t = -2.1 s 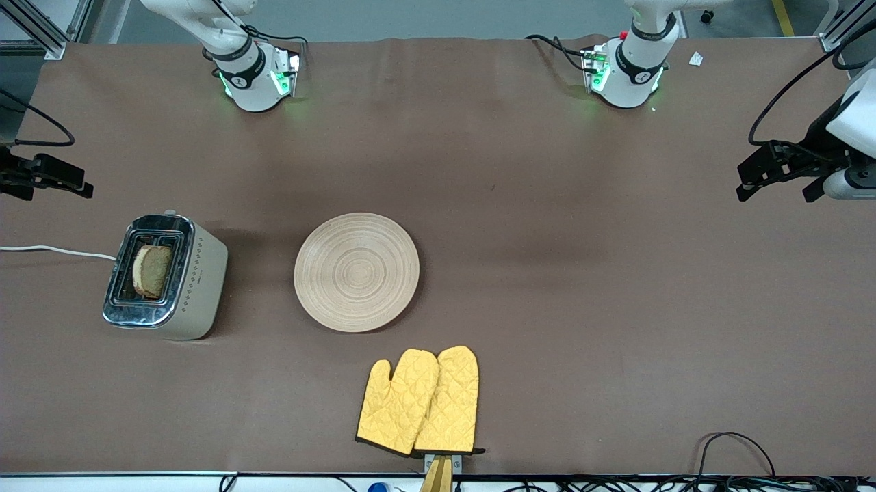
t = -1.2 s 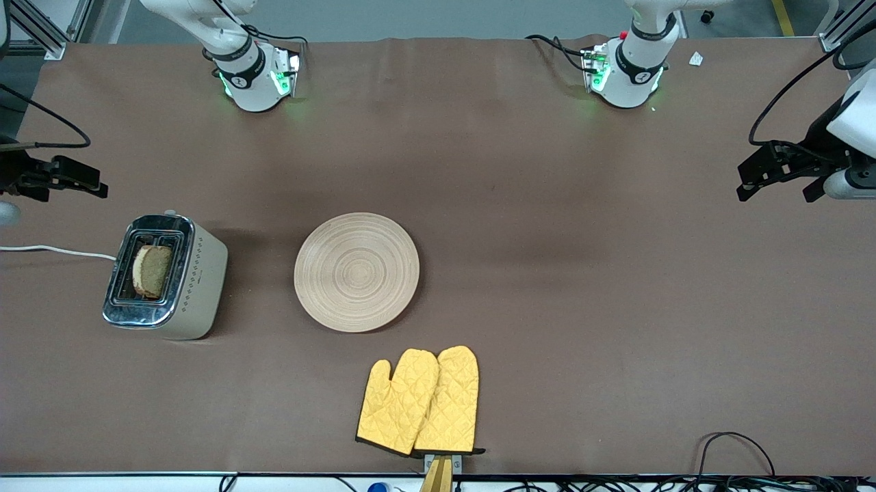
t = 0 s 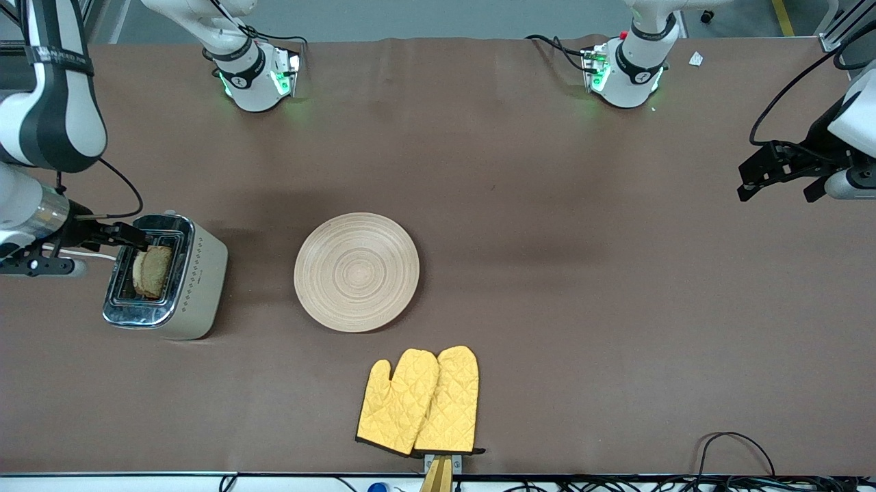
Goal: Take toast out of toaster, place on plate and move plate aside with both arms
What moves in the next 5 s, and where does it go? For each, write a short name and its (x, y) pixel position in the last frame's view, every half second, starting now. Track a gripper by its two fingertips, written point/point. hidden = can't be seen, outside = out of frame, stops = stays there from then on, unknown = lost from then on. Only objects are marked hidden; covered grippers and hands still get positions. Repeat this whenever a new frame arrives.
slice of toast: (152, 272) (152, 272) (140, 261) (138, 250) (212, 248) (309, 271) (323, 269) (337, 268) (343, 268) (338, 267) (334, 267)
robot's right gripper: (97, 246)/(142, 246) (121, 255)/(157, 256) (143, 256)/(148, 256) (106, 227)/(112, 226) (190, 226)/(196, 226) (296, 252)/(300, 252) (342, 253)/(346, 253) (340, 255)/(344, 255) (323, 249)/(327, 249) (306, 249)/(317, 251) (258, 255)/(292, 256)

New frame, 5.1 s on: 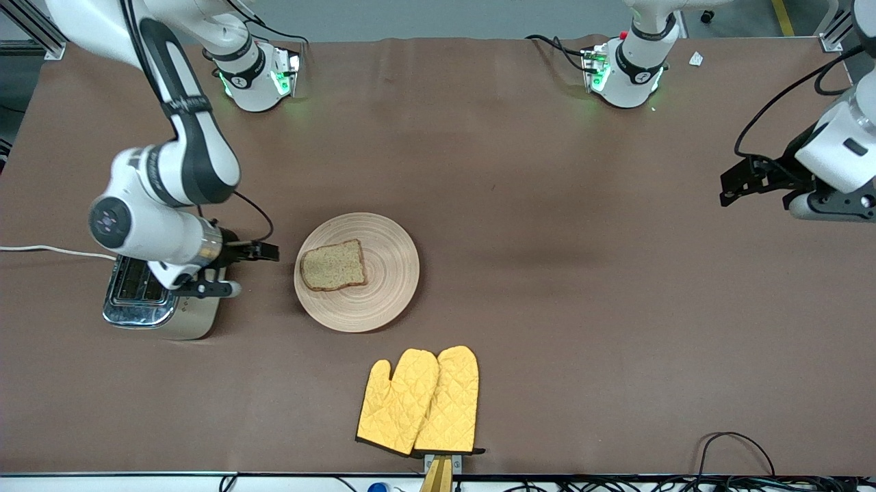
slice of toast: (333, 267) (333, 267) (333, 267) (333, 267) (333, 267) (333, 267) (333, 267) (333, 268) (370, 275) (454, 278) (534, 283)
round wooden plate: (357, 272) (357, 272) (357, 272) (357, 272) (357, 272) (357, 272) (357, 272) (356, 275) (394, 285) (480, 289) (561, 294)
robot's left gripper: (724, 202)/(782, 205) (681, 213)/(729, 218) (572, 261)/(604, 263) (453, 272)/(480, 270) (403, 267)/(430, 270) (393, 266)/(420, 270) (398, 268)/(410, 272) (401, 273)/(405, 275) (437, 289)/(440, 290) (522, 296)/(524, 297) (622, 304)/(623, 305)
robot's right gripper: (239, 257)/(276, 256) (167, 231)/(212, 229) (85, 207)/(136, 208) (55, 178)/(109, 179) (55, 175)/(110, 176) (60, 176)/(115, 175) (65, 176)/(120, 174) (65, 174)/(121, 172) (64, 173)/(120, 171) stops

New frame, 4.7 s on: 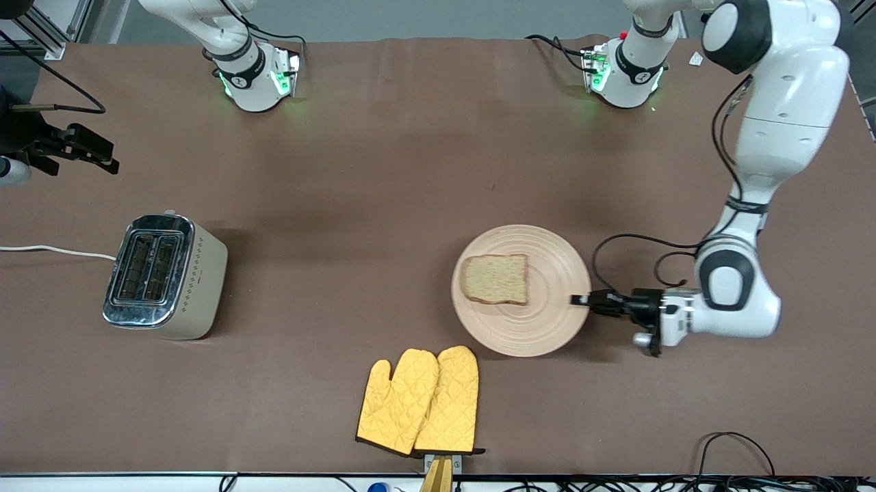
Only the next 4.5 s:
slice of toast: (494, 279) (568, 286) (584, 283) stops
round wooden plate: (521, 291) (595, 296) (610, 291) stops
robot's left gripper: (573, 301)/(575, 302) (649, 302)/(649, 303) (657, 296)/(658, 297) (678, 295)/(684, 302) (724, 295)/(751, 312) (710, 260)/(756, 277) (709, 209)/(765, 221) (704, 200)/(760, 212) (713, 198)/(771, 209) (724, 198)/(782, 208)
robot's right gripper: (59, 170)/(114, 169) (57, 170)/(113, 168) (36, 166)/(94, 165) stops

